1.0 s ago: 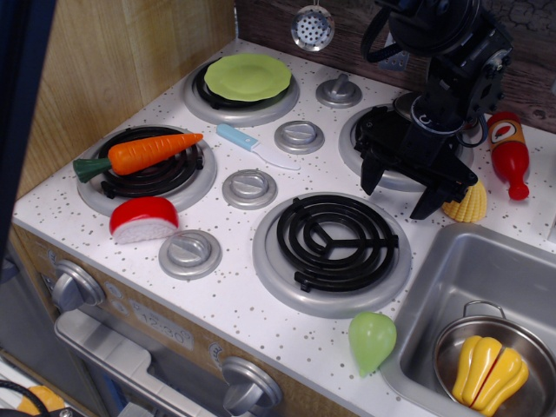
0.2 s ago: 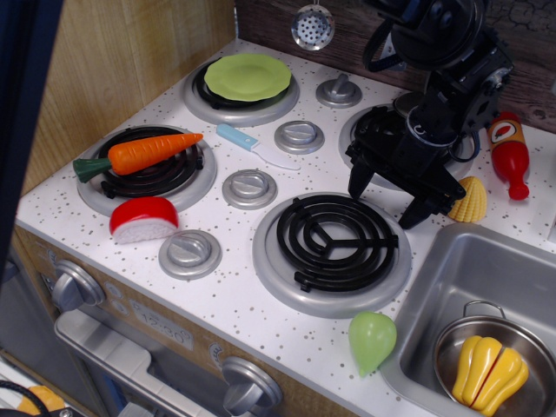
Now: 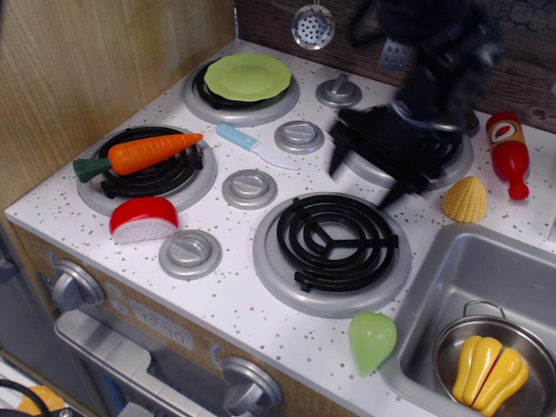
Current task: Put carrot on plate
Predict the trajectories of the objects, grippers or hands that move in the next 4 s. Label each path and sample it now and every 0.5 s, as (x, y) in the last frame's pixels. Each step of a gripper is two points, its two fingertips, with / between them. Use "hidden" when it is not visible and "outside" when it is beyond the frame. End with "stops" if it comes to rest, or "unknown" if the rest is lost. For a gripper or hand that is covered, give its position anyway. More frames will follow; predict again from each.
orange toy carrot: (140, 154) (140, 154) (140, 154) (139, 153) (136, 149) (154, 128) (188, 98) (218, 74) (234, 69)
black robot gripper: (332, 174)/(381, 207) (204, 122)/(249, 164) (107, 108)/(146, 149) (99, 136)/(130, 167) (100, 154)/(125, 176) (121, 134)/(147, 156) (158, 105)/(184, 126) (190, 78)/(218, 100) (204, 59)/(234, 87)

